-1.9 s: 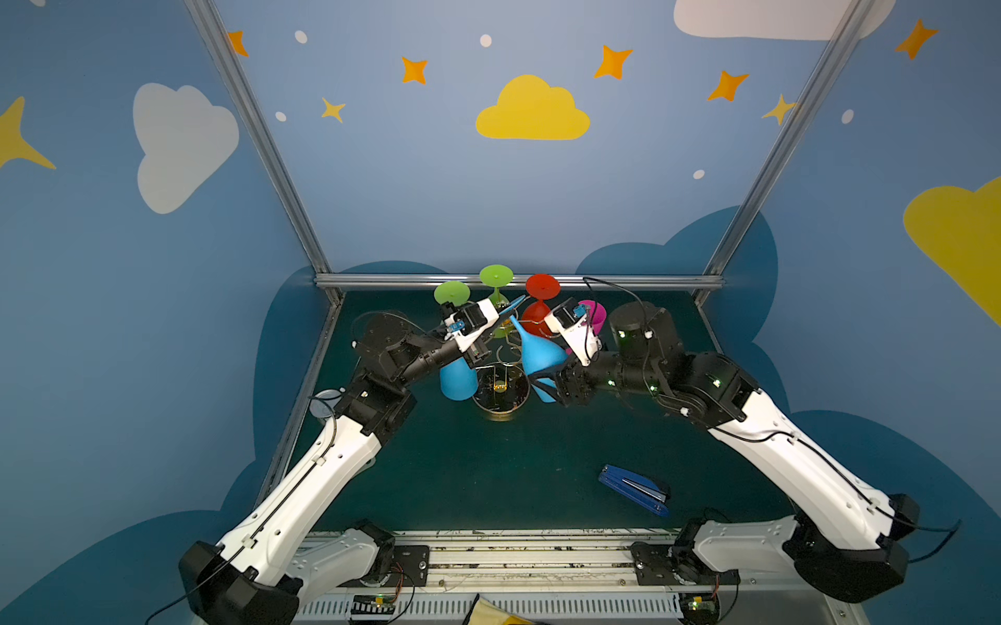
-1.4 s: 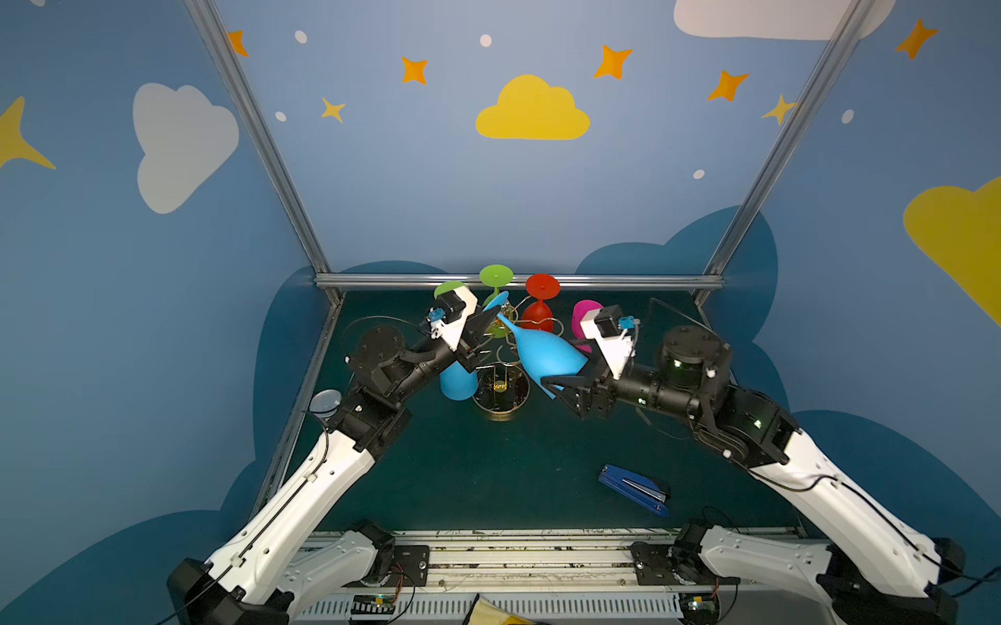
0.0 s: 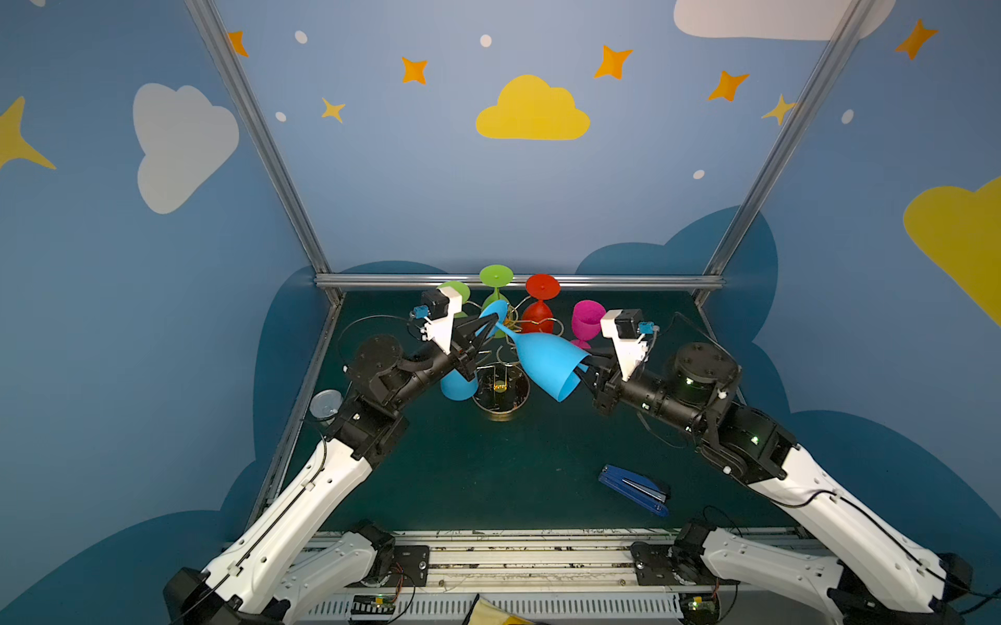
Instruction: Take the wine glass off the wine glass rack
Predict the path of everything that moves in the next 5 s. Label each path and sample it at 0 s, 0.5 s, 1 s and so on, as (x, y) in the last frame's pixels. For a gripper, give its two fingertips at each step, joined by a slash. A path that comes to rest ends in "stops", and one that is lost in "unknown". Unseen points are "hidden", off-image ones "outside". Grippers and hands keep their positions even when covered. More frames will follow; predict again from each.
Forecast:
blue plastic wine glass: (543, 355) (573, 351) (622, 361) (637, 379) (624, 367) (625, 342) (623, 339) (627, 337) stops
robot's left gripper: (496, 315)/(496, 315) (466, 297)/(499, 317) (383, 298)/(431, 305) (332, 326)/(375, 314) (323, 330)/(366, 316) (320, 330)/(364, 316) (320, 331)/(364, 316) (320, 331)/(364, 316) (320, 332)/(363, 317) (343, 353)/(373, 334) (407, 355)/(417, 343)
robot's right gripper: (566, 355)/(569, 352) (593, 342)/(593, 342) (662, 368)/(662, 368) (655, 386)/(655, 386) (646, 369)/(646, 369) (644, 340)/(644, 340) (641, 338)/(642, 338) (631, 336)/(647, 336) (649, 312)/(669, 315) (640, 338)/(664, 341) (619, 352)/(640, 352)

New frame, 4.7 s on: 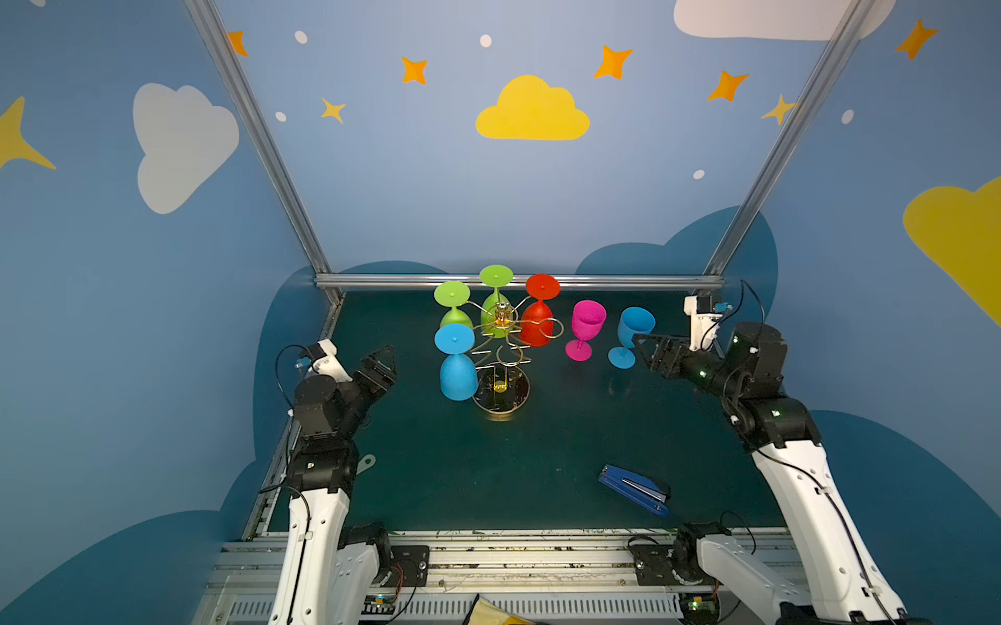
blue plastic wine glass: (457, 364) (457, 364) (457, 364) (457, 364) (449, 358) (455, 350) (458, 342) (459, 339) (459, 335) (459, 332) (457, 328)
robot's left gripper: (373, 363)/(391, 347) (419, 353)/(426, 344) (440, 354)/(445, 346) (448, 345)/(451, 340) (449, 343)/(450, 341) (447, 341)/(447, 341) (446, 335)/(446, 335) (455, 328)/(455, 328) (459, 323)/(459, 323) stops
robot's right gripper: (635, 337)/(657, 337) (616, 353)/(636, 352) (612, 357)/(631, 354) (612, 357)/(632, 354) stops

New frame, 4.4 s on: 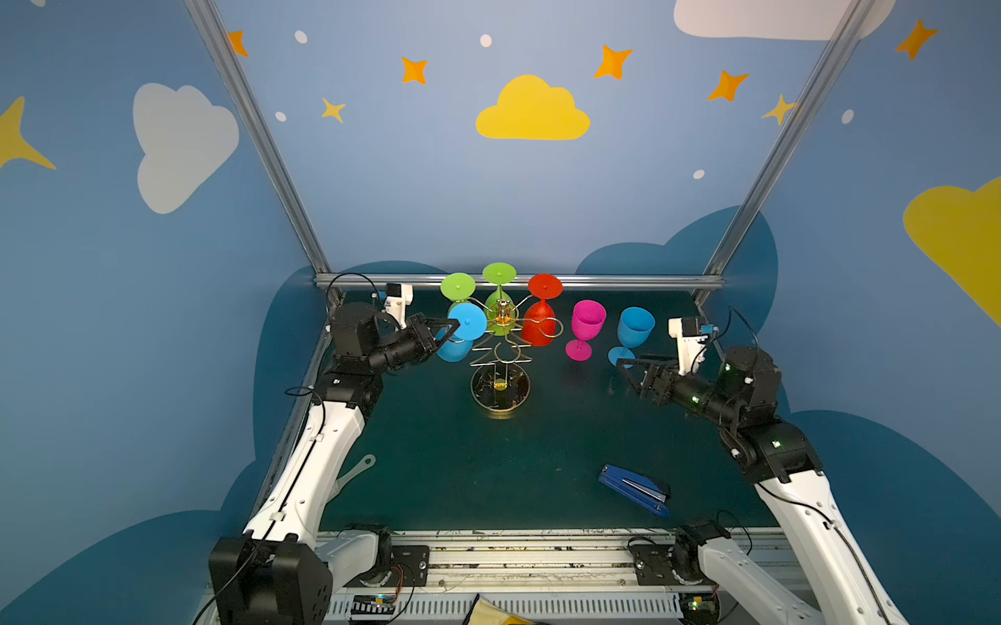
blue plastic wine glass: (460, 333) (458, 329) (456, 324) (429, 321) (407, 302) (415, 272) (456, 279) (496, 290) (512, 299) (517, 302) (520, 304)
robot's left gripper: (458, 324)/(458, 324) (457, 321)/(457, 321) (452, 314)/(452, 314) (434, 314)/(434, 314) (389, 307)/(389, 307) (398, 274)/(398, 274) (433, 274)/(433, 274) (473, 283)/(473, 283) (487, 291)/(487, 291) stops
robot's right gripper: (619, 362)/(639, 358) (618, 362)/(638, 358) (619, 363)/(640, 359) (621, 365)/(642, 360) (621, 364)/(642, 360) (620, 353)/(639, 344) (589, 350)/(608, 321) (543, 344)/(564, 299) (516, 327)/(537, 283) (503, 329)/(521, 287) (507, 327)/(523, 295)

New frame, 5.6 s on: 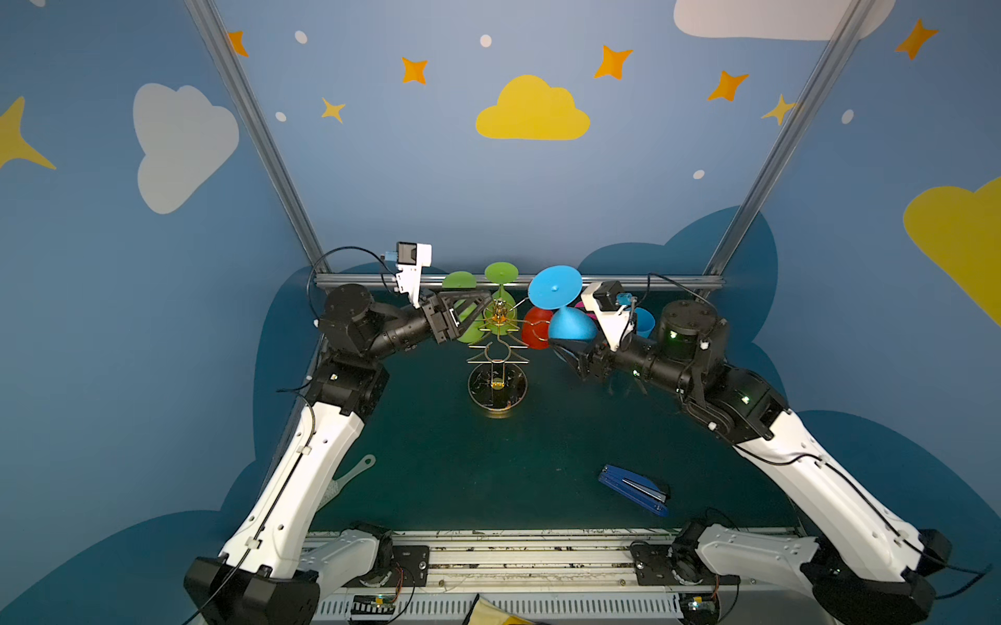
blue plastic wine glass: (566, 312) (564, 327) (537, 342) (534, 343) (539, 340) (538, 336) (537, 335) (561, 347) (599, 365) (637, 382) (647, 389)
robot's left gripper: (479, 291)/(490, 295) (487, 301)/(506, 326) (494, 300)/(513, 325) (500, 313)/(505, 319) (489, 320)/(491, 322) (486, 327)/(486, 327) (486, 327)/(487, 327) (487, 327)/(487, 327) (460, 313)/(492, 333) (401, 306)/(446, 316) (355, 323)/(402, 320)
robot's right gripper: (552, 340)/(574, 314) (560, 353)/(584, 332) (529, 370)/(550, 346) (522, 376)/(543, 354) (531, 373)/(554, 346) (571, 365)/(592, 340) (583, 353)/(604, 333) (569, 331)/(569, 331) (622, 329)/(622, 329) (677, 381)/(678, 381) (675, 389)/(675, 389)

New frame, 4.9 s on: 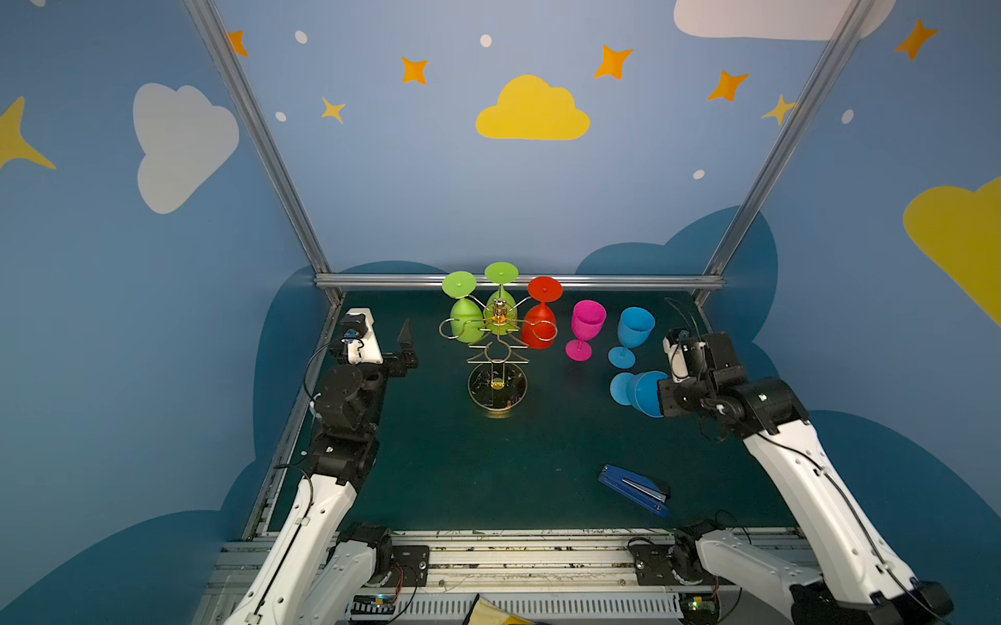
blue plastic wine glass: (643, 392) (663, 379) (670, 359) (669, 347) (673, 345) stops
robot's left gripper: (361, 322)/(408, 321) (342, 325)/(386, 316) (341, 326)/(385, 317) (343, 326)/(387, 318) (343, 326)/(387, 318) (343, 327)/(387, 318) (361, 321)/(399, 311) (409, 298)/(421, 289) (440, 294)/(448, 283) (449, 293)/(455, 286) (450, 288)/(453, 285)
robot's right gripper: (669, 390)/(669, 390) (688, 383)/(689, 383) (693, 355)/(693, 355) (688, 342)/(688, 342) (676, 339)/(695, 344) (697, 322)/(720, 330) (663, 344)/(690, 348) (634, 363)/(657, 363) (621, 370)/(642, 370) stops

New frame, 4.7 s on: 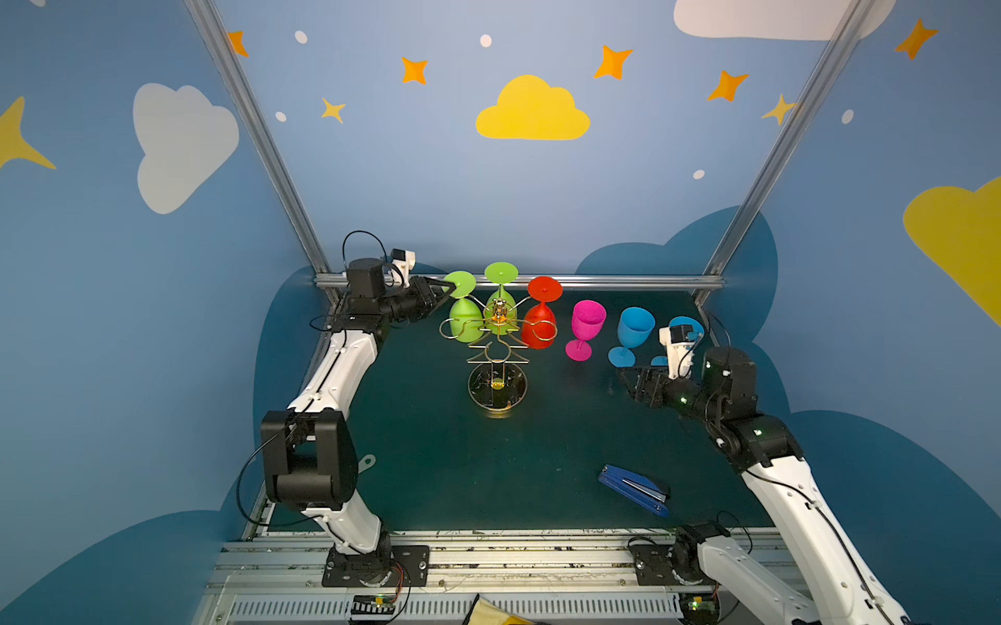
green plastic wine glass: (465, 309) (462, 308) (459, 307) (457, 306) (454, 309) (455, 310) (454, 305) (455, 301) (464, 302) (471, 301) (455, 291)
robot's left gripper: (450, 290)/(454, 286) (450, 288)/(451, 285) (446, 285)/(447, 285) (445, 285)/(445, 285) (442, 284)/(442, 282) (437, 281)/(440, 275) (438, 278)/(438, 278) (439, 271)/(439, 271) (448, 273)/(448, 273) (458, 274)/(458, 274) (447, 265)/(447, 265)

